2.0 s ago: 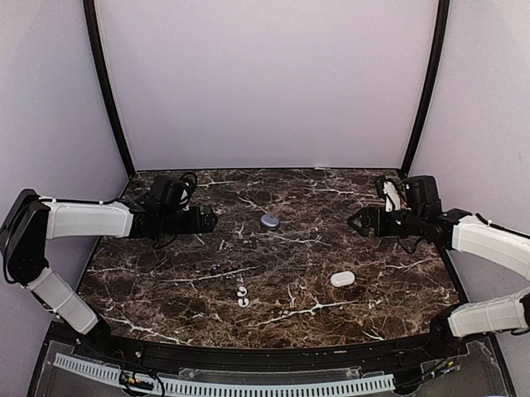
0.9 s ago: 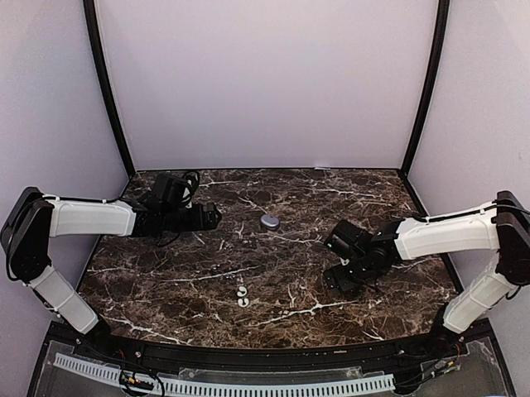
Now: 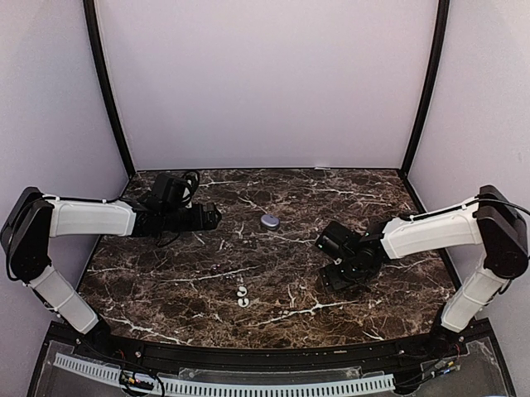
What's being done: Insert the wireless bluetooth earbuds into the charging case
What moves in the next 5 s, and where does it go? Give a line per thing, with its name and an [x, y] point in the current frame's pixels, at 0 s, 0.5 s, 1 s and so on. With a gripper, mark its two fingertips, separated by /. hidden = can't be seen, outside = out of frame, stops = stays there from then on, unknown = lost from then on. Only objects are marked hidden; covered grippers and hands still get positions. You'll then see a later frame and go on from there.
white charging case: hidden hidden [341, 280] hidden hidden [292, 237] [282, 245] [279, 248] [279, 246] [274, 238] [259, 254]
robot's left gripper: [193, 220]/[221, 217] [194, 220]/[221, 217] [195, 220]/[222, 217] [195, 219]/[222, 217] [196, 220]/[223, 217] [223, 229]/[239, 226] [257, 243]/[265, 241] [278, 255]/[282, 254] [283, 257]/[284, 256] [270, 242]/[271, 245] [260, 258]/[259, 266]
robot's right gripper: [327, 283]/[353, 273] [327, 276]/[351, 266] [327, 275]/[354, 265] [330, 282]/[354, 273] [330, 282]/[351, 273] [295, 249]/[314, 234] [275, 261]/[289, 238] [272, 262]/[285, 237] [271, 266]/[290, 231] [293, 250]/[309, 218] [291, 267]/[295, 244]

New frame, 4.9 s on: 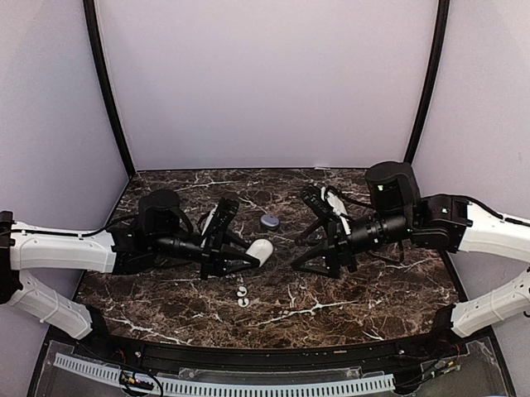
white charging case: [258, 253] [267, 260] [270, 265] [272, 266] [273, 267] [276, 267] [275, 263] [282, 247] [286, 241] [282, 247] [281, 248]
robot's left gripper: [259, 256]/[258, 263] [268, 263]/[267, 272] [272, 270]/[271, 279] [274, 269]/[272, 278] [274, 256]/[271, 280] [270, 245]/[271, 271] [263, 231]/[267, 256] [243, 221]/[247, 246] [265, 240]/[264, 261] [279, 249]/[277, 261] [278, 250]/[277, 258]
robot's right gripper: [293, 265]/[297, 242] [279, 268]/[282, 249] [276, 269]/[277, 257] [276, 271]/[277, 261] [277, 270]/[278, 263] [279, 269]/[280, 262] [281, 271]/[282, 263] [294, 250]/[295, 243] [292, 246]/[292, 239] [288, 251]/[288, 244] [288, 257]/[288, 239]

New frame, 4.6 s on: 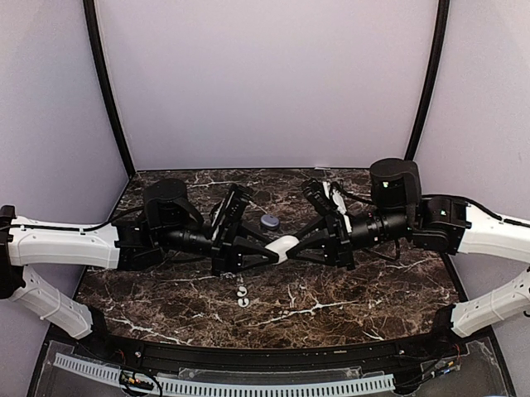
robot's left gripper: [279, 251]/[277, 259] [276, 247]/[275, 256] [276, 246]/[274, 255] [276, 246]/[275, 255] [277, 246]/[275, 254] [278, 248]/[276, 256] [278, 248]/[277, 256] [278, 248]/[277, 256] [276, 235]/[276, 254] [268, 222]/[269, 240] [267, 220]/[269, 238]
robot's right gripper: [288, 252]/[288, 244] [289, 258]/[289, 241] [288, 256]/[288, 241] [286, 258]/[285, 246] [285, 260]/[285, 251] [284, 259]/[284, 250] [284, 260]/[284, 250] [284, 258]/[283, 250] [284, 260]/[283, 251] stops

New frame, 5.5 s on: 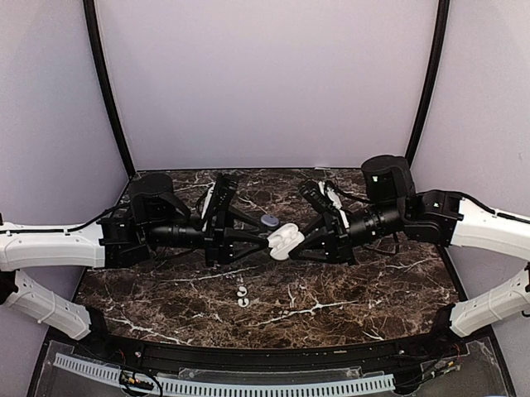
white charging case: [286, 241] [305, 237] [309, 232] [310, 232] [312, 231] [313, 231] [313, 231] [315, 235] [309, 244] [304, 250] [303, 252]
white earbud: [242, 291] [242, 291] [242, 291] hidden hidden hidden hidden hidden [245, 240] [257, 249] [270, 263]
robot's left gripper: [266, 229]/[267, 244] [237, 260]/[242, 266] [231, 283]/[236, 288] [241, 287]/[248, 292] [241, 291]/[248, 296] [239, 288]/[245, 292] [236, 285]/[239, 286] [234, 276]/[237, 277] [236, 222]/[236, 223] [255, 244]/[254, 246] [267, 261]/[267, 262]
robot's right gripper: [291, 253]/[291, 246] [308, 247]/[309, 242] [313, 244]/[314, 239] [315, 242]/[315, 237] [316, 242]/[316, 237] [316, 242]/[317, 237] [316, 242]/[317, 237] [319, 246]/[319, 240] [318, 254]/[317, 247] [308, 262]/[307, 251] [309, 266]/[307, 254]

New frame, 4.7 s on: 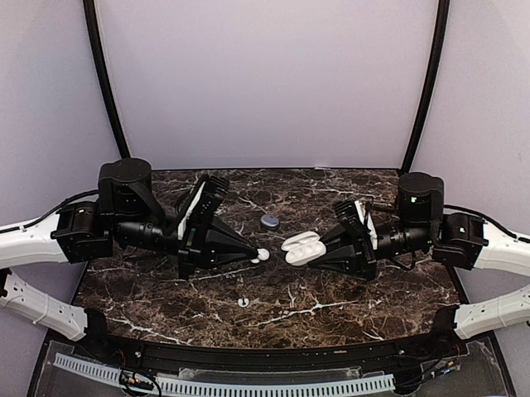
white charging case: [304, 249] [303, 256] [303, 258] [298, 256] [301, 251] [302, 248] [304, 241] [307, 236] [307, 243] [306, 249] [305, 255]
white earbud: [261, 255] [279, 270] [284, 258] [290, 260] [291, 256] [295, 255] [295, 247] [297, 242] [297, 250] [296, 256] [296, 263]
robot's left gripper: [257, 252]/[257, 253] [276, 268]/[276, 269] [282, 257]/[282, 258] [287, 260]/[287, 261] [289, 253]/[289, 255] [292, 249]/[293, 258] [275, 227]/[279, 248] [270, 225]/[278, 250] [283, 237]/[289, 257] [283, 237]/[288, 254] [284, 235]/[288, 248]
robot's right gripper: [309, 263]/[307, 252] [309, 270]/[306, 258] [307, 272]/[304, 261] [303, 270]/[301, 259] [304, 265]/[302, 254] [305, 262]/[303, 251] [305, 260]/[304, 249] [310, 247]/[309, 239] [312, 254]/[310, 245] [311, 263]/[308, 253] [310, 269]/[307, 259]

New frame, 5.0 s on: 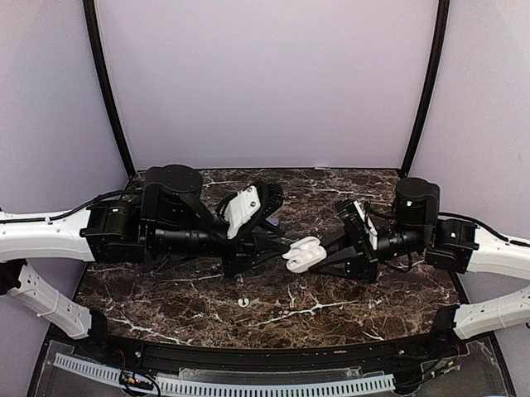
white charging case: [305, 255] [306, 254] [304, 252] [290, 252] [304, 261] [360, 301] [369, 307] [366, 305] [361, 303] [361, 301] [363, 299]
robot's left gripper: [284, 235]/[288, 248] [287, 244]/[291, 256] [289, 247]/[290, 251] [286, 246]/[287, 247] [277, 235]/[277, 236] [272, 218]/[275, 225] [275, 247]/[286, 269] [277, 245]/[289, 265] [268, 241]/[281, 261] stops
robot's right gripper: [310, 269]/[307, 259] [309, 268]/[307, 258] [308, 268]/[306, 258] [315, 283]/[308, 241] [312, 241]/[315, 215] [313, 234]/[325, 215] [340, 266]/[367, 266] [357, 309]/[387, 316] [330, 287]/[357, 287] [339, 286]/[369, 284] [352, 304]/[375, 301]

